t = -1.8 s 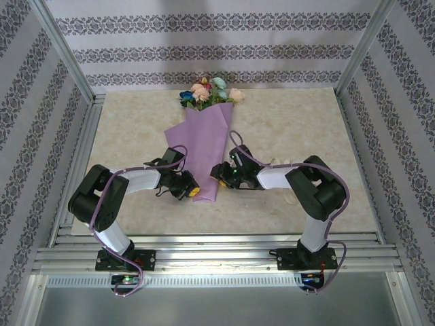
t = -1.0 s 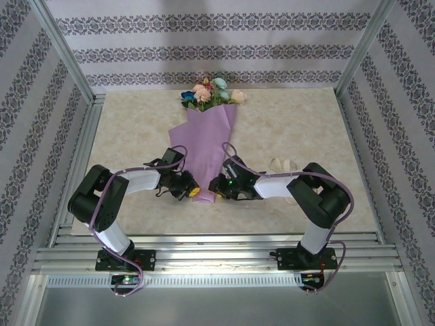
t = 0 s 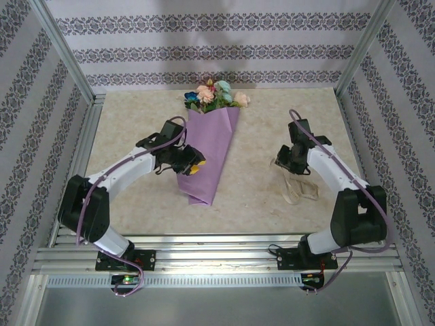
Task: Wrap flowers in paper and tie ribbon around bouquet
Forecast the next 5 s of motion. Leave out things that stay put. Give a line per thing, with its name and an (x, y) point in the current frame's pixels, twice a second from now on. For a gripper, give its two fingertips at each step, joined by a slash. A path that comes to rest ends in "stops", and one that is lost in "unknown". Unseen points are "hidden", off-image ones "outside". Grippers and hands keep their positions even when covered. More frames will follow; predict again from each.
cream ribbon: (293, 181) (293, 181) (293, 181) (289, 179) (270, 172) (246, 182) (239, 184) (238, 184) (229, 184) (217, 186) (207, 190)
robot's left gripper: (199, 168)/(204, 163) (207, 174)/(212, 171) (209, 176)/(213, 173) (209, 176)/(213, 173) (169, 154)/(175, 148) (134, 150)/(141, 140) (199, 184)/(209, 173) (204, 188)/(207, 183) (200, 175)/(200, 175) (167, 170)/(167, 170) (148, 199)/(148, 199)
robot's right gripper: (279, 164)/(285, 167) (288, 185)/(294, 189) (285, 184)/(292, 186) (282, 174)/(283, 174) (208, 142)/(208, 142) (159, 161)/(169, 162) (254, 156)/(261, 161) (279, 165)/(285, 172) (269, 170)/(276, 176) (240, 169)/(247, 174) (215, 164)/(223, 170)

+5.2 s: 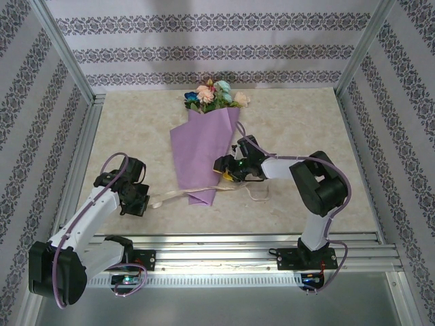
flower bouquet in purple paper: (207, 137) (207, 136) (208, 134) (210, 130) (213, 133) (217, 141) (217, 139) (218, 139) (217, 139) (217, 137) (211, 139)
cream ribbon: (203, 192) (203, 192) (202, 194) (202, 197) (198, 184) (196, 177) (196, 177) (196, 177) (199, 168) (200, 166) (200, 165)
robot's left gripper: (146, 205)/(146, 205) (144, 207)/(144, 207) (146, 202)/(146, 202) (144, 213)/(144, 213) (153, 163)/(153, 163) (153, 161)/(153, 161) (152, 161)/(152, 161) (153, 160)/(153, 160) (160, 142)/(160, 142) (154, 149)/(160, 140) (143, 175)/(154, 170)
robot's right gripper: (214, 169)/(222, 175) (208, 175)/(212, 177) (215, 168)/(216, 168) (214, 162)/(214, 162) (214, 162)/(214, 162) (221, 175)/(228, 182) (245, 182)/(251, 190) (238, 180)/(240, 184) (248, 151)/(248, 152) (249, 149)/(253, 158) (239, 151)/(246, 155)

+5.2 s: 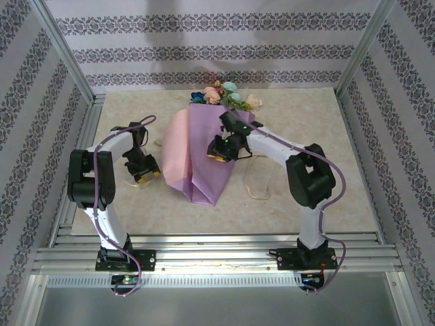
flower bouquet in purple paper: (207, 141) (209, 141) (210, 141) (213, 140) (220, 140) (222, 139) (223, 139) (226, 138) (226, 138) (225, 138) (222, 139)
robot's left gripper: (145, 180)/(156, 176) (169, 168)/(176, 163) (174, 166)/(180, 160) (177, 164)/(182, 159) (198, 167)/(203, 163) (212, 169)/(217, 166) (212, 169)/(217, 167) (212, 169)/(217, 166) (215, 170)/(220, 167) (214, 172)/(218, 168) (204, 163)/(210, 156)
robot's right gripper: (211, 154)/(217, 157) (215, 155)/(225, 158) (191, 172)/(203, 168) (204, 168)/(205, 168) (229, 177)/(230, 177) (229, 175)/(230, 175) (228, 174)/(238, 175) (228, 192)/(243, 190) (220, 184)/(222, 184) (214, 189)/(214, 189) (210, 192)/(210, 192)

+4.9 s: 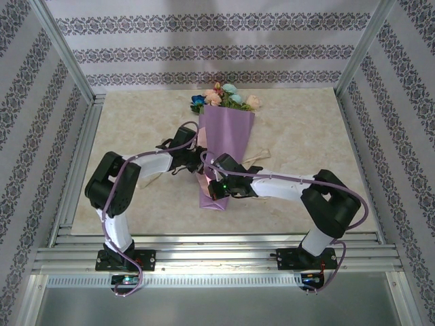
flower bouquet in purple paper: (224, 139) (219, 140) (217, 141) (217, 142) (216, 142) (215, 142) stops
cream ribbon: (202, 168) (202, 168) (202, 168) (202, 168) (202, 168) (202, 168) (200, 166) (196, 163) (192, 159) (217, 153) (222, 156)
robot's left gripper: (211, 166)/(216, 160) (179, 145)/(185, 137) (196, 158)/(199, 155) (193, 166)/(195, 163) (192, 166)/(195, 162) (144, 170)/(157, 164) (119, 195)/(136, 176) (135, 183)/(135, 183) (92, 122)/(92, 122) (221, 118)/(221, 118) (223, 135)/(234, 120)
robot's right gripper: (211, 192)/(211, 192) (205, 196)/(206, 195) (198, 198)/(207, 196) (217, 171)/(225, 173) (204, 171)/(208, 173) (203, 179)/(207, 181) (203, 179)/(207, 182) (203, 179)/(207, 182) (202, 179)/(206, 182) (201, 180)/(203, 181) (201, 180)/(203, 181)

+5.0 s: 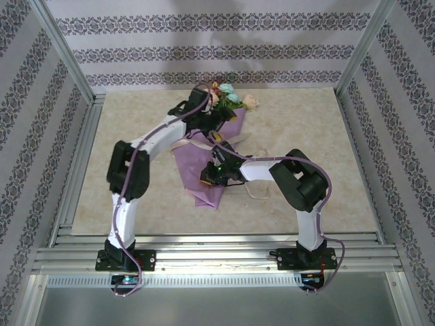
robot's left gripper: (222, 135)/(234, 119) (185, 158)/(191, 142) (168, 158)/(167, 143) (171, 154)/(170, 148) (160, 146)/(160, 146) (171, 139)/(171, 139) (193, 154)/(193, 153) (184, 161)/(185, 156) stops
robot's right gripper: (201, 180)/(203, 181) (201, 180)/(203, 181) (201, 180)/(203, 181) (201, 180)/(203, 181) (201, 180)/(203, 181) (200, 180)/(203, 181) (198, 179)/(202, 181) (199, 177)/(206, 180) (215, 142)/(221, 150) (219, 142)/(221, 144) (235, 131)/(235, 131)

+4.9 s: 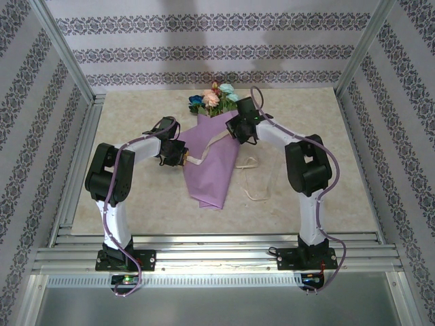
cream ribbon: (228, 158) (230, 157) (230, 157) (230, 155) (226, 150) (221, 147) (223, 154) stops
robot's left gripper: (184, 161)/(185, 157) (184, 161)/(185, 157) (184, 161)/(185, 157) (185, 160)/(185, 158) (181, 157)/(182, 157) (184, 151)/(184, 151) (184, 146)/(184, 146) stops
robot's right gripper: (231, 131)/(231, 131) (247, 123)/(252, 130) (270, 171)/(277, 178) (269, 185)/(270, 185) (243, 118)/(243, 118) (195, 123)/(195, 123) (196, 144)/(197, 144) (202, 148)/(202, 148) (207, 144)/(207, 144) (207, 148)/(207, 148) (207, 142)/(214, 141)

